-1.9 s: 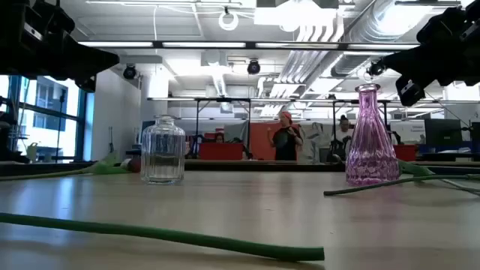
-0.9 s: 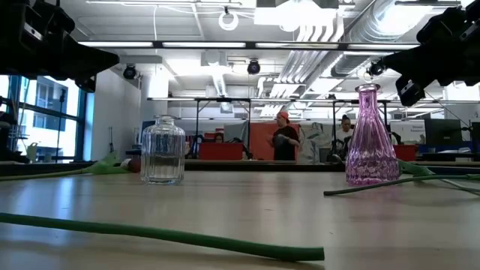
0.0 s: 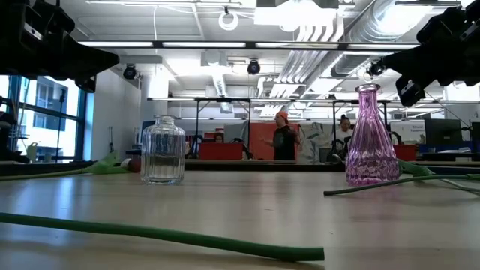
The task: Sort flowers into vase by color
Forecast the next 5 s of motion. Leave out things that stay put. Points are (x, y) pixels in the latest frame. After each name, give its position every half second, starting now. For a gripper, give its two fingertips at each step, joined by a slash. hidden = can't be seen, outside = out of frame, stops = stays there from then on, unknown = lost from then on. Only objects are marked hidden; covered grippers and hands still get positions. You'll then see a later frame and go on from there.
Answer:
white tulip: (431, 175) (431, 175) (431, 175) (431, 175) (431, 175) (431, 175) (431, 175) (431, 175) (415, 136) (388, 73) (361, 20)
flower with dark green stem: (413, 180) (413, 180) (413, 180) (413, 180) (413, 180) (413, 180) (413, 180) (413, 180) (421, 178) (436, 173) (405, 178)
robot's right gripper: (381, 66)/(381, 66) (381, 66)/(381, 66) (381, 66)/(381, 66) (381, 13)/(381, 13) outside (346, 45)/(348, 46) (402, 133)/(433, 136) (411, 174)/(445, 179) (429, 179)/(433, 179) (370, 75)/(370, 75) (334, 15)/(334, 15)

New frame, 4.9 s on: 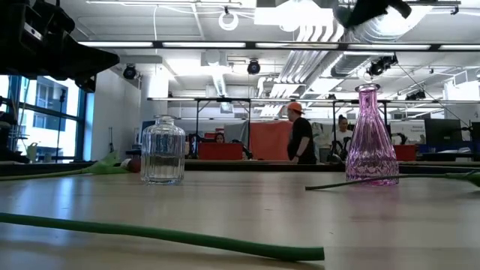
white tulip: (360, 22) (365, 12) (367, 21) (366, 24) (374, 12) (371, 10) (369, 23) (367, 30) (359, 33) (360, 46) (367, 67)
robot's right gripper: (340, 26)/(340, 26) outside (357, 9)/(357, 9) outside outside outside outside outside outside outside outside/(351, 0)

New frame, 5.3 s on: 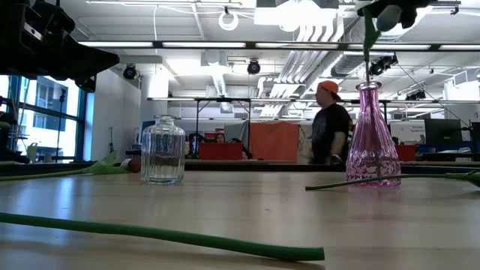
robot's left gripper: (119, 60)/(119, 60) (119, 60)/(119, 60) (119, 60)/(119, 60) (119, 60)/(119, 60) (115, 11)/(115, 11) (123, 35)/(124, 30) (112, 121)/(120, 119) (99, 149)/(101, 149) (99, 159)/(99, 159) (123, 168)/(123, 168) (119, 136)/(119, 137)
robot's right gripper: (354, 2)/(354, 15) outside outside outside outside outside outside/(259, 5) outside/(268, 10) outside outside outside

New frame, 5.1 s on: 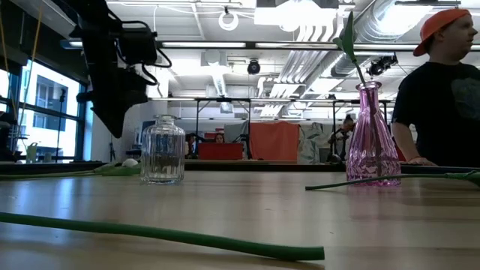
white tulip: (81, 171) (81, 171) (81, 171) (81, 171) (119, 114) (166, 43) (191, 26) (210, 23) (229, 20) stops
robot's left gripper: (117, 135)/(117, 135) (104, 141)/(111, 143) (96, 164)/(108, 165) (93, 177)/(100, 178) (136, 115)/(136, 115) (175, 4)/(175, 4) outside outside outside stops
robot's right gripper: outside outside/(303, 5) outside/(306, 9) outside/(306, 9) outside/(307, 9) outside outside outside outside outside outside

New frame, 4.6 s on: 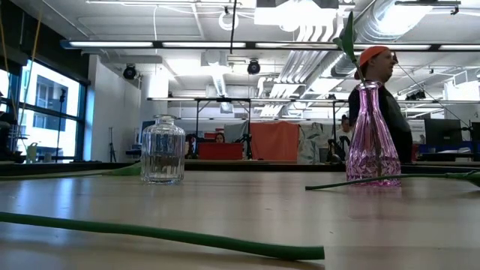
white tulip: (233, 19) (231, 19) (282, 17) (334, 16) (358, 24) (363, 40) (366, 58) (367, 71) (367, 78) stops
robot's left gripper: outside outside (205, 6)/outside (187, 15)/(189, 6) (187, 7)/outside (186, 7)/(189, 0) (185, 9)/(189, 3) (184, 14)/(188, 8) (182, 17)/(186, 11) (142, 72)/(149, 70) (111, 139)/(117, 139)
robot's right gripper: outside outside outside outside outside outside outside (345, 3)/(345, 10) outside outside outside

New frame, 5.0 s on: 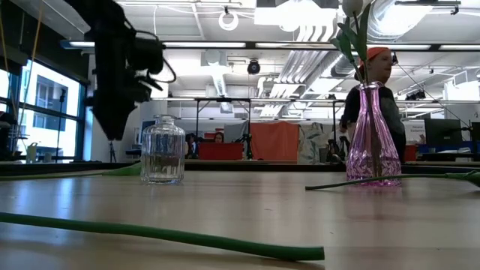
red tulip: (93, 173) (93, 173) (93, 173) (143, 127) (183, 29) (179, 35) (176, 39) (173, 50) (169, 69) (155, 78) (150, 86)
robot's left gripper: (111, 139)/(117, 139) (109, 163)/(115, 163) (105, 179)/(109, 180) (160, 113)/(160, 113) (190, 2)/(190, 2) (184, 16)/(184, 16) (179, 31)/(179, 31) (176, 28)/(176, 28) (176, 42)/(176, 37) (148, 65)/(145, 49) (95, 81)/(87, 58)

